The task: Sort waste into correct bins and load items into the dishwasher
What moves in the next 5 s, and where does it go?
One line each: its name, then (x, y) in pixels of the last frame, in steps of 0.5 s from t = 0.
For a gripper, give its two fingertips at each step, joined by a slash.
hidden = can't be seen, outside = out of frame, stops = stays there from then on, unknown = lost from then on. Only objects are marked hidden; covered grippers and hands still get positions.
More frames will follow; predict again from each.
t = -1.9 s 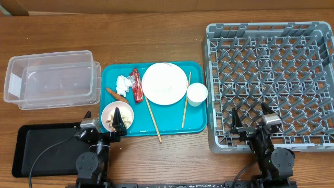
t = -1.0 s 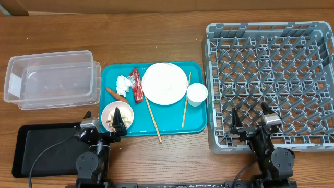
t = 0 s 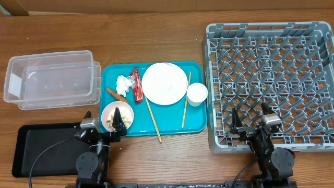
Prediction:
robot's left gripper: (90, 112)/(117, 108) (94, 111)/(120, 109) (101, 116)/(128, 121) (83, 110)/(117, 109) (97, 100)/(118, 99) (98, 93)/(118, 87) (105, 94)/(122, 89) (107, 85)/(123, 80) (118, 88)/(121, 87) (116, 63)/(116, 63) (65, 67)/(65, 67)

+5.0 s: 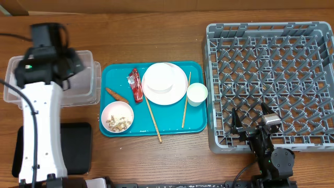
crumpled white napkin: hidden (50, 90) (68, 91) (74, 86) stops
red wrapper: (136, 85) (136, 85) (136, 85) (136, 85) (136, 85) (136, 85) (135, 86) (133, 87) (129, 80) (124, 69) (112, 63)
robot's left gripper: (65, 67)/(65, 67) (42, 89)/(42, 89) (33, 94)/(54, 76) (103, 75)/(123, 68) (131, 88)/(151, 87) (130, 94)/(147, 94) (132, 92)/(143, 93) (134, 93)/(145, 95) (127, 92)/(139, 93) (133, 95)/(133, 95) (104, 58)/(104, 58)

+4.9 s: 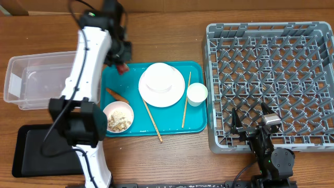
red wrapper: (120, 60) (82, 75) (44, 90) (49, 93) (49, 93) (49, 93) (49, 93) (49, 93) (49, 93) (49, 93) hidden
pink bowl: (117, 117) (117, 117) (117, 117) (117, 117) (117, 117) (117, 117) (117, 118) (116, 119) (115, 120) (112, 117) (92, 122)
rice and peanut scraps: (118, 120) (118, 120) (118, 120) (118, 120) (118, 120) (118, 120) hidden hidden (115, 123) (113, 120) (92, 125)
robot's left gripper: (118, 61)/(118, 61) (48, 73)/(48, 73) (34, 87)/(49, 74) (63, 80)/(77, 71) (111, 104)/(126, 101) (128, 119)/(140, 118) (129, 118)/(137, 117) (130, 118)/(134, 117) (130, 118)/(130, 118) (127, 111)/(127, 111) (110, 113)/(110, 113)

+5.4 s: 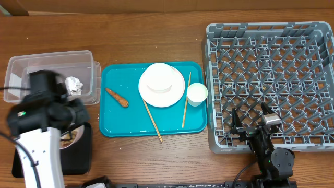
pink bowl: (67, 132) (62, 136) (52, 132) (46, 130) (47, 125) (51, 125) (52, 124) (51, 124) (55, 117) (63, 105) (108, 102)
rice and peanut scraps: (66, 134) (61, 139) (56, 142) (59, 153) (61, 152) stops
robot's left gripper: (80, 119)/(80, 119) (67, 127)/(67, 127) (49, 127)/(49, 127) (46, 126)/(47, 126) (47, 124)/(47, 124) (51, 125)/(51, 125) (47, 124)/(47, 124) (47, 123)/(47, 123) (49, 123)/(49, 123) (59, 105)/(59, 105) (117, 91)/(117, 91)

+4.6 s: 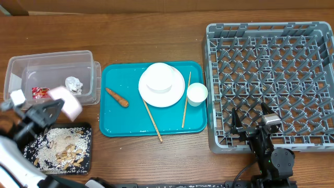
pink bowl: (65, 103) (118, 101) (123, 108) (128, 114) (131, 118) stops
robot's left gripper: (66, 98)/(66, 98) (128, 95)/(128, 95) (146, 109)/(146, 109) (144, 114)/(145, 114) (140, 112)/(147, 111) (113, 92)/(121, 88) (112, 101)/(121, 95) (115, 101)/(123, 95) (118, 103)/(121, 101) (115, 85)/(119, 83) (93, 97)/(97, 93)

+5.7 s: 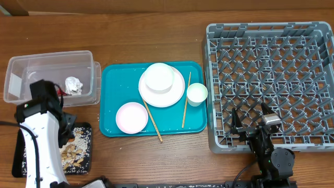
robot's left gripper: (63, 141)/(65, 136) (68, 144)/(70, 139) (69, 144)/(73, 133) (64, 128)/(70, 119) (120, 108)/(128, 103) (154, 112)/(165, 110) (126, 96)/(138, 92) (114, 86)/(126, 81) (105, 85)/(128, 75) (101, 83)/(114, 76) (84, 117)/(98, 109)
robot's right gripper: (234, 109)/(261, 103) (234, 109)/(261, 103) (234, 109)/(261, 103) (234, 109)/(261, 103) (234, 109)/(261, 103) (234, 109)/(261, 103) (234, 109)/(261, 103) (228, 113)/(254, 103) (240, 95)/(270, 84) (213, 93)/(236, 89) (191, 101)/(214, 95)

